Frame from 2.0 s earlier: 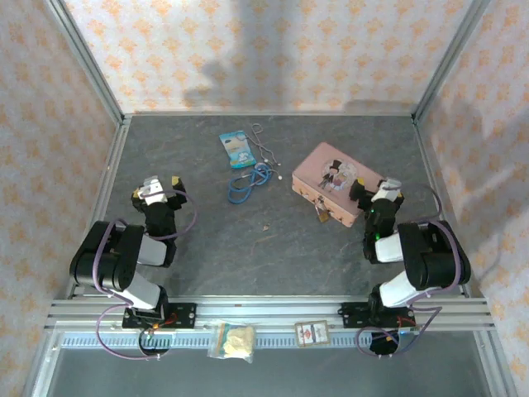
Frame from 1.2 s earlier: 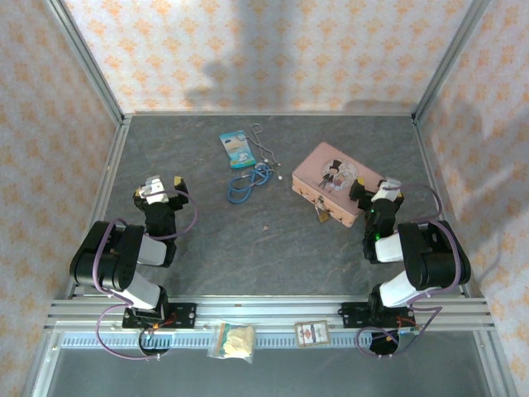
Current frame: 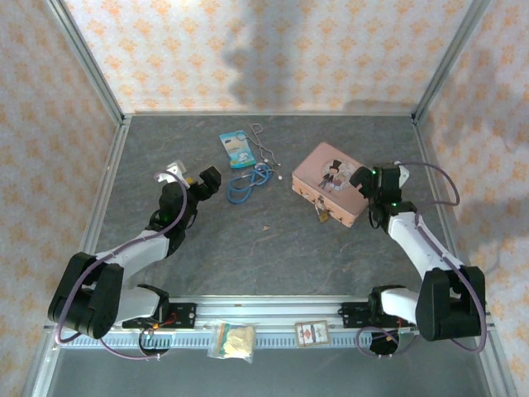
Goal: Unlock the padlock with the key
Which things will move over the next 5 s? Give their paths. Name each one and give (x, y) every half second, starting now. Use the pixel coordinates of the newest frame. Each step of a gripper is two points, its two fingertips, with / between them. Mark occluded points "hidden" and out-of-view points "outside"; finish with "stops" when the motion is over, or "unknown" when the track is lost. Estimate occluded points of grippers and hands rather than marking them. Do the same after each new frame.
pink tin case: (337, 184) (334, 180) (331, 170) stops
brass padlock: (322, 214) (321, 212) (321, 205) (322, 202) (322, 202) hidden hidden (322, 202) (322, 202) hidden hidden
small key: (266, 227) (266, 227) (266, 227) (266, 227) (266, 227) hidden hidden hidden hidden (264, 208) (262, 204)
robot's left gripper: (191, 178)/(212, 168) (194, 182)/(214, 171) (198, 180)/(218, 170) (202, 182)/(222, 173) (200, 193)/(217, 180) (197, 191)/(213, 177) (197, 192)/(213, 178) (197, 192)/(213, 177) (198, 192)/(213, 177) (212, 191)/(221, 177) (246, 189)/(250, 183)
robot's right gripper: (361, 176)/(384, 194) (353, 180)/(371, 190) (360, 166)/(373, 169) (346, 148)/(367, 154) (272, 215)/(286, 215) (252, 222)/(261, 219) (261, 231)/(270, 227) (264, 234)/(273, 230) (271, 233)/(272, 232) (271, 217)/(271, 217) (264, 201)/(264, 201)

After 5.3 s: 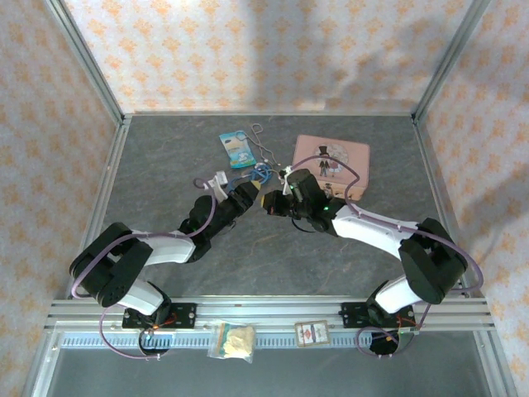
small key: (261, 201) (260, 199) (268, 184) (266, 184) (265, 185) (264, 185) hidden hidden hidden hidden hidden
robot's left gripper: (254, 188)/(258, 183) (257, 188)/(257, 187) (255, 175)/(255, 175) (259, 173)/(259, 173) (264, 176)/(264, 176) (265, 176)/(265, 176) (255, 168)/(260, 173) (244, 174)/(252, 173) (298, 192)/(310, 191) (311, 197)/(323, 198) (320, 192)/(329, 194)
robot's right gripper: (264, 201)/(264, 201) (263, 200)/(263, 200) (272, 181)/(286, 181) (273, 181)/(277, 180) (267, 184)/(270, 182) (264, 188)/(265, 187) (264, 186)/(264, 186) (278, 182)/(278, 182) (347, 173)/(347, 173) (356, 177)/(356, 177) (354, 178)/(354, 178)

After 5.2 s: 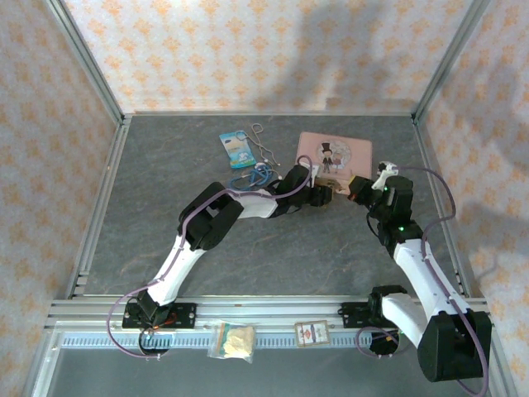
pink tin case: (333, 164) (333, 164) (332, 162) (320, 148) (319, 148) (319, 148) (319, 148) (319, 148) (319, 148) (317, 151) (320, 159)
brass padlock: (329, 194) (330, 194) (330, 197) (323, 181) stops
small key: hidden hidden (345, 194) (329, 207) (329, 198) (328, 194) (328, 193) stops
robot's left gripper: (322, 192)/(331, 193) (329, 196)/(333, 197) (331, 193)/(331, 193) (324, 177)/(324, 177) stops
robot's right gripper: (354, 178)/(354, 178) (353, 179)/(353, 179) (347, 198)/(347, 198) (331, 210)/(331, 210) (331, 202)/(331, 202) (331, 198)/(331, 198) (330, 197)/(330, 197) (329, 196)/(329, 196) stops

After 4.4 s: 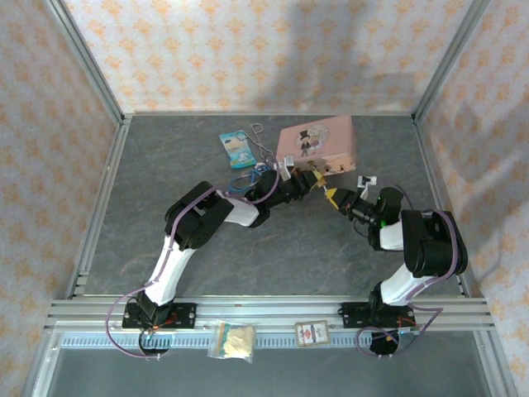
pink tin case: (317, 149) (320, 159) stops
small key: (326, 189) (326, 189) (328, 191) (328, 197) (329, 201) (330, 197) stops
robot's right gripper: (328, 192)/(328, 192) (328, 193)/(328, 193) (329, 193)/(329, 193) (329, 202)/(329, 202) (331, 206)/(331, 206) (331, 200)/(331, 200) (331, 201)/(331, 201) (330, 199)/(330, 199) stops

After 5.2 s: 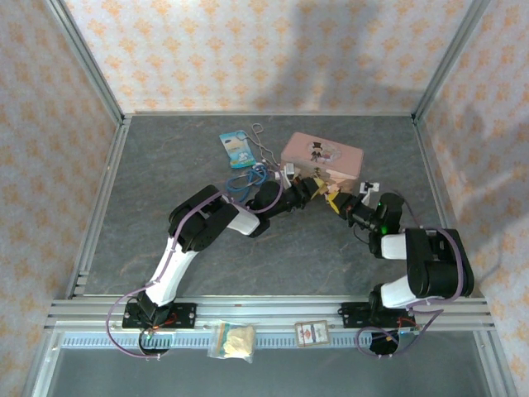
brass padlock: (322, 189) (324, 189) (324, 183) (325, 177) (324, 179) (324, 185) (325, 194) (321, 199) (321, 203) (320, 206) (318, 207)
small key: (326, 194) (329, 194) (328, 189) (331, 182) (331, 183) (331, 188) (331, 194) (331, 200) (330, 207) (328, 212) (325, 215)
robot's left gripper: (322, 183)/(322, 183) (325, 184)/(325, 184) (325, 181)/(325, 181) (324, 170)/(324, 170) (323, 174)/(323, 174) (323, 179)/(324, 178) (329, 189)/(331, 185) (313, 203)/(317, 195) (313, 205)/(317, 195) (317, 207)/(323, 197) (305, 205)/(312, 195)
robot's right gripper: (329, 196)/(329, 196) (331, 195)/(331, 195) (330, 192)/(330, 192) (332, 179)/(332, 179) (331, 183)/(331, 183) (331, 188)/(331, 188) (333, 186)/(333, 186) (333, 198)/(333, 198) (331, 206)/(331, 206) (329, 210)/(329, 210) (332, 212)/(332, 215)

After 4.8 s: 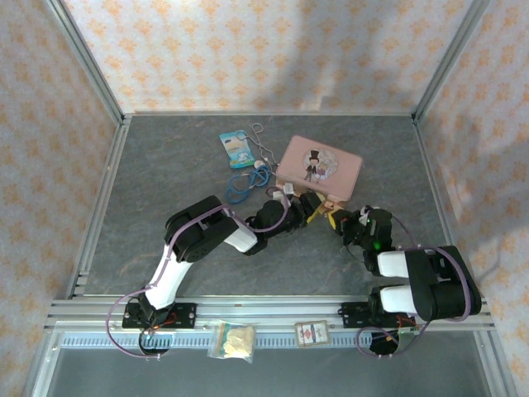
pink tin case: (318, 171) (318, 172) (319, 172) (321, 172) (329, 173) (332, 174) (332, 173) (330, 173) (329, 175) stops
blue stethoscope: (250, 182) hidden hidden hidden (262, 187) (262, 187) (261, 187) (260, 187) (258, 187) (256, 187) hidden
robot's left gripper: (317, 207)/(323, 198) (286, 181)/(294, 172) (268, 156)/(280, 149) (285, 167)/(298, 161) (293, 164)/(305, 158) (271, 154)/(283, 148) (265, 166)/(276, 160) (260, 167)/(270, 160) (259, 169)/(269, 162) (266, 160)/(276, 153) (282, 168)/(294, 162)
robot's right gripper: (330, 213)/(330, 214) (334, 198)/(339, 206) (313, 200)/(328, 206) (311, 202)/(329, 208) (312, 207)/(326, 209) (315, 208)/(327, 209) (317, 212)/(324, 212) (318, 208)/(322, 208) (312, 199)/(314, 199) (312, 207)/(313, 207) (312, 216)/(313, 216)

